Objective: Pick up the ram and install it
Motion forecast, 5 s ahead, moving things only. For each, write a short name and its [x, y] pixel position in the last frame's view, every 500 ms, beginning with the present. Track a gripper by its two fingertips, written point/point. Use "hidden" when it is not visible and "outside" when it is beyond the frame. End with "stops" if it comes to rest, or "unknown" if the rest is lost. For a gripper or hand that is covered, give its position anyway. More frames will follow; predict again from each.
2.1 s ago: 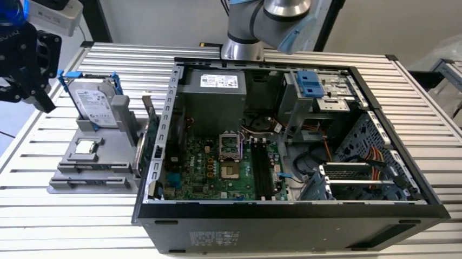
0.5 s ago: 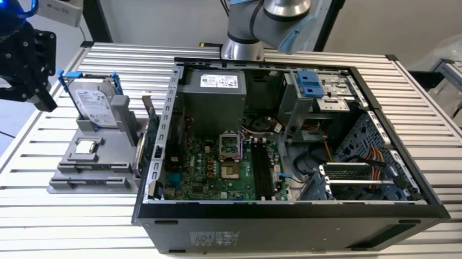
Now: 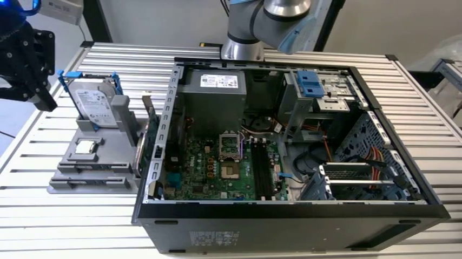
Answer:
gripper: [49, 107]/[49, 107] [49, 107]/[49, 107] [48, 107]/[48, 107] [48, 107]/[48, 107] [48, 107]/[48, 107] [48, 107]/[48, 107] [48, 107]/[48, 107] [54, 82]/[32, 122] stops

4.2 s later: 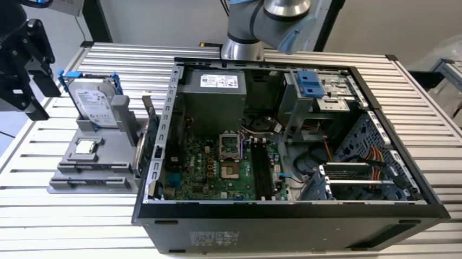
gripper: [54, 81]/[32, 123] [54, 82]/[32, 123] [55, 83]/[33, 125] [56, 85]/[34, 126] [57, 86]/[35, 128] [58, 87]/[36, 129] [59, 89]/[37, 130] [59, 90]/[38, 131] [61, 92]/[40, 133] [61, 94]/[41, 135] [62, 97]/[42, 138]

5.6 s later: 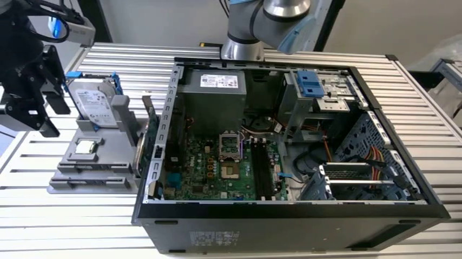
gripper: [64, 99]/[44, 140] [65, 101]/[45, 142] [67, 103]/[46, 144] [67, 104]/[48, 145] [68, 106]/[49, 147] [69, 108]/[50, 148] [70, 109]/[52, 150] [71, 111]/[53, 151] [72, 113]/[54, 153] stops

